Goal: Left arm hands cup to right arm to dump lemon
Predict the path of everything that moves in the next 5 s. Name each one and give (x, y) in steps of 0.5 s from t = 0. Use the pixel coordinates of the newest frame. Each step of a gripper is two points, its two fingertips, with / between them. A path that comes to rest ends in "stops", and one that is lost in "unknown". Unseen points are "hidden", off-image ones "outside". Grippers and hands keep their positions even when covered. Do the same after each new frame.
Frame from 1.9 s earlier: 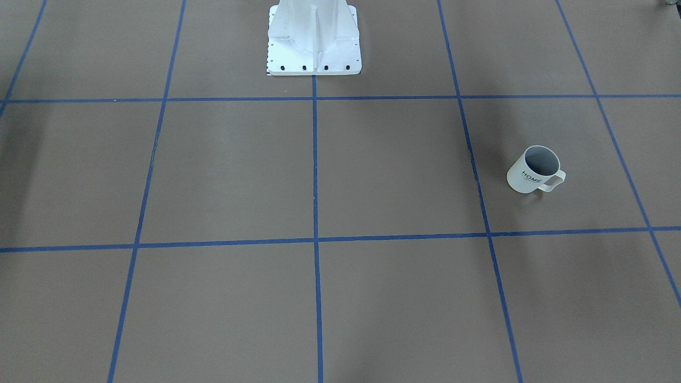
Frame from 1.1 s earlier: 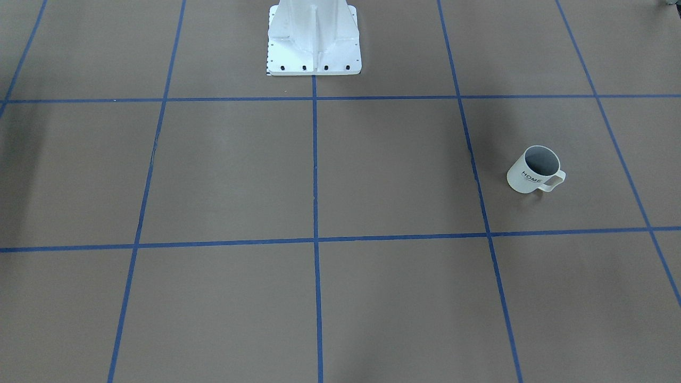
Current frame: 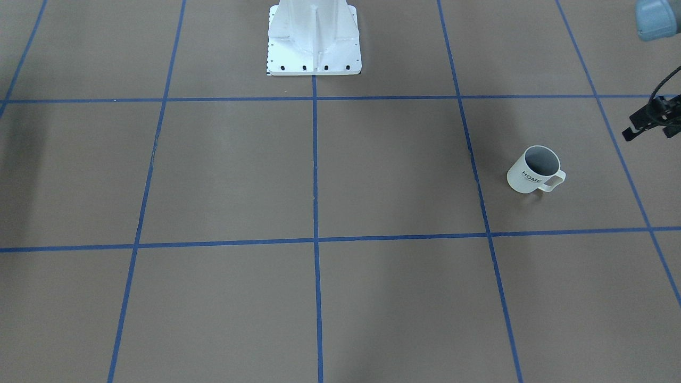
white mug: (534, 170) (534, 170) (534, 170) (534, 170) (533, 170) (532, 169) (526, 169) (513, 176) (496, 187) (468, 203) (432, 217)
yellow-green lemon: hidden hidden hidden hidden hidden hidden hidden hidden (480, 197) (462, 206) (424, 220)
robot's left gripper: (662, 136)/(625, 138) (603, 141)/(569, 147) (583, 151)/(550, 157) (579, 162)/(546, 169) (566, 161)/(536, 167) (554, 164)/(543, 166) (543, 159)/(542, 159) (533, 167)/(532, 168) (515, 176)/(514, 177) (494, 195)/(492, 196) (448, 206)/(446, 207)
robot's right gripper: outside outside outside outside outside outside outside outside (70, 210)/(16, 220) (205, 195)/(159, 215) (264, 166)/(223, 197)

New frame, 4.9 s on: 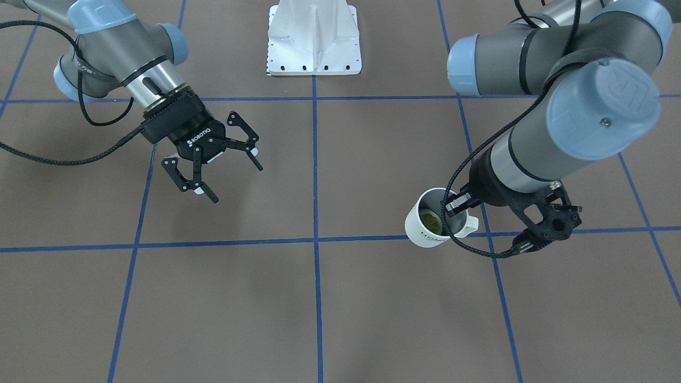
white mug: (437, 218) (392, 206) (348, 195) (318, 183) (303, 171) (294, 163) (286, 156) (280, 150) (279, 151) (278, 152) (269, 158)
yellow-green lemon: (430, 221) (385, 210) (341, 198) (312, 186) (296, 174) (289, 167) (282, 161) (275, 155) (274, 156) (274, 156) (264, 162)
robot's left gripper: (455, 206)/(454, 207) (399, 202)/(397, 203) (357, 186)/(356, 187) (339, 178)/(337, 178) (323, 166)/(322, 166) (313, 158)/(312, 159) (305, 151)/(304, 151) (302, 146)/(300, 147) (303, 147)/(301, 147) (321, 151)/(287, 152) (333, 153)/(287, 156)
robot's right gripper: (260, 170)/(219, 200) (281, 153)/(245, 185) (295, 144)/(261, 176) (297, 143)/(264, 174) (297, 144)/(265, 175) (297, 144)/(265, 176) (297, 145)/(265, 176) (296, 145)/(263, 176) (295, 147)/(266, 176) stops

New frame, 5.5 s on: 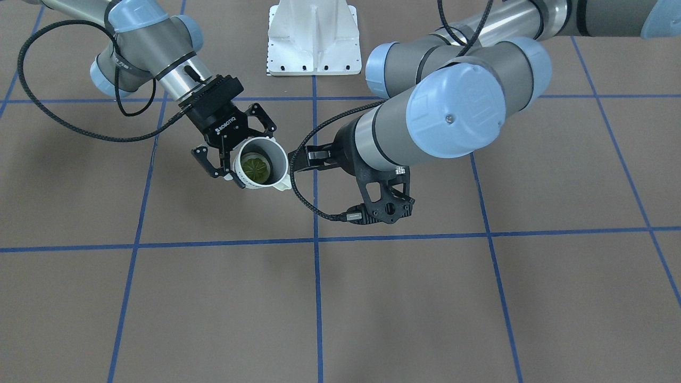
white mug: (261, 164) (142, 188) (24, 211) hidden hidden hidden hidden hidden hidden hidden hidden
robot's left gripper: (347, 161)/(299, 166) (356, 168)/(309, 173) (366, 166)/(319, 171) (378, 168)/(332, 174) (383, 166)/(338, 171) (384, 166)/(339, 171) (385, 168)/(340, 174) (386, 168)/(341, 174) (387, 170)/(342, 176) stops
robot's right gripper: (275, 160)/(244, 187) (210, 183)/(169, 206) (49, 208)/outside outside outside outside outside outside outside outside outside

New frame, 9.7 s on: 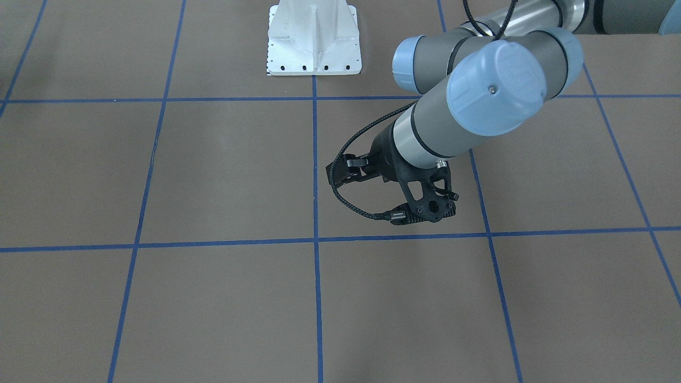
white mug: hidden hidden hidden hidden hidden hidden hidden hidden (1, 247) (62, 231) (140, 210)
robot's left gripper: (382, 178)/(336, 183) (381, 178)/(336, 183) (381, 178)/(335, 182) (381, 178)/(336, 183) (382, 179)/(336, 183) (383, 180)/(338, 184) (385, 181)/(340, 185) (389, 188)/(344, 191) (388, 189)/(342, 191) (384, 191)/(338, 193) (373, 198)/(326, 201)
robot's right gripper: outside outside outside outside outside outside outside outside outside (93, 232)/(37, 251) (179, 207)/(132, 223)

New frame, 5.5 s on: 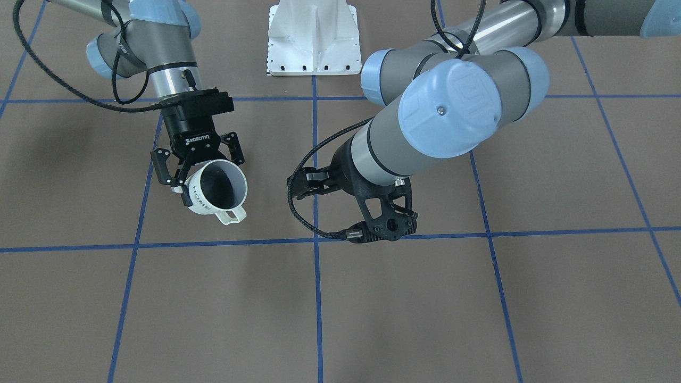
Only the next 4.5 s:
white mug: (216, 189) (232, 183) (249, 176) (256, 173) stops
robot's left gripper: (349, 189)/(300, 194) (341, 195)/(294, 198) (343, 194)/(299, 195) (345, 192)/(305, 194) (318, 173)/(277, 173) (301, 168)/(272, 168) (295, 168)/(275, 168) (291, 167)/(275, 167) stops
robot's right gripper: (232, 193)/(191, 206) (256, 185)/(217, 195) (267, 180)/(229, 190) stops

